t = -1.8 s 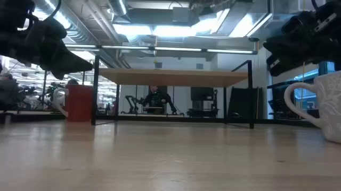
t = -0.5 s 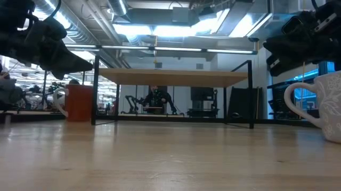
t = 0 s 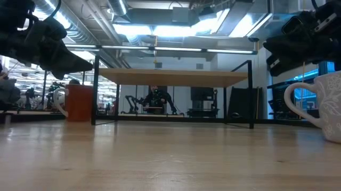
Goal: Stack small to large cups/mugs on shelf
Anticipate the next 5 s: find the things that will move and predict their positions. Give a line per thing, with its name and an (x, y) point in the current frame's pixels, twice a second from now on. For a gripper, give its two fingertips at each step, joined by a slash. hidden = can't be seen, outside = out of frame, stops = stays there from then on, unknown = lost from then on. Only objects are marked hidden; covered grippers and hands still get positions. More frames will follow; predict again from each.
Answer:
robot's right gripper: (266, 39)/(263, 43) (266, 39)/(263, 43) (266, 39)/(263, 43) (266, 39)/(263, 41) (267, 24)/(264, 26) outside outside outside outside outside outside

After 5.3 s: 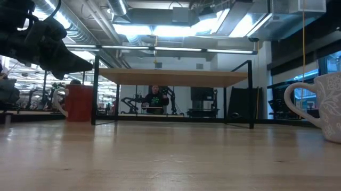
robot's right gripper: outside outside outside (306, 24)/(307, 27) (320, 22)/(324, 33) outside outside (340, 52)/outside (339, 52)/outside (340, 53)/outside outside

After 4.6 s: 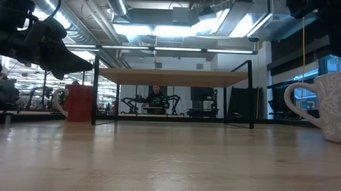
robot's right gripper: outside outside outside (322, 76)/(330, 80) (285, 78)/(291, 82) (299, 91)/(299, 91) (303, 84)/(304, 85) (253, 88)/(255, 89) (314, 48)/(314, 49) outside outside

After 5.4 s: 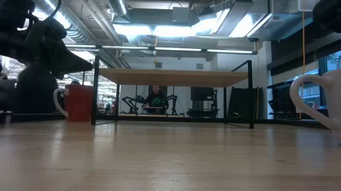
white floral mug: (339, 107) (339, 107) (333, 107) (312, 106) (288, 106) (264, 106) (249, 106) (236, 105) (222, 105) stops
robot's right gripper: outside outside outside (303, 91)/(304, 91) (262, 95)/(262, 95) (241, 93)/(239, 93) (215, 91)/(213, 91) (205, 88)/(203, 88) (201, 86)/(197, 87) (196, 71)/(189, 73) (206, 63)/(209, 68)

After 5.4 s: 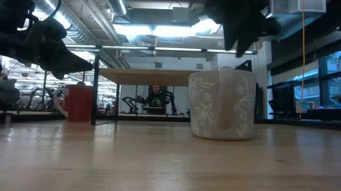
white floral mug: (222, 105) (223, 105) (223, 105) (223, 105) (224, 104) (224, 104) (217, 95) (201, 72) (188, 52) (184, 46) (180, 48)
robot's right gripper: (227, 51)/(238, 57) (240, 76)/(254, 81) (244, 76)/(258, 81) (241, 90)/(256, 93) (237, 97)/(247, 99) (240, 98)/(243, 98) (232, 91)/(234, 91) (211, 66)/(213, 67) (200, 52)/(201, 53) (194, 49)/(196, 50) (187, 50)/(188, 51)

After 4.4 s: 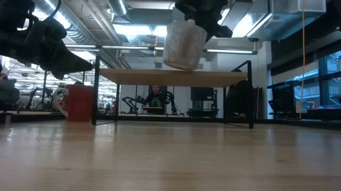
white floral mug: (184, 46) (181, 48) (179, 51) (177, 54) (176, 55) stops
robot's right gripper: (194, 49)/(196, 49) (189, 50)/(190, 51) (188, 53)/(189, 54) (182, 59)/(184, 60) (182, 57)/(184, 58) (178, 53)/(181, 56) (179, 52)/(183, 55) (187, 40)/(191, 44) (193, 34)/(193, 34) (192, 39)/(192, 39) (185, 45)/(185, 45)

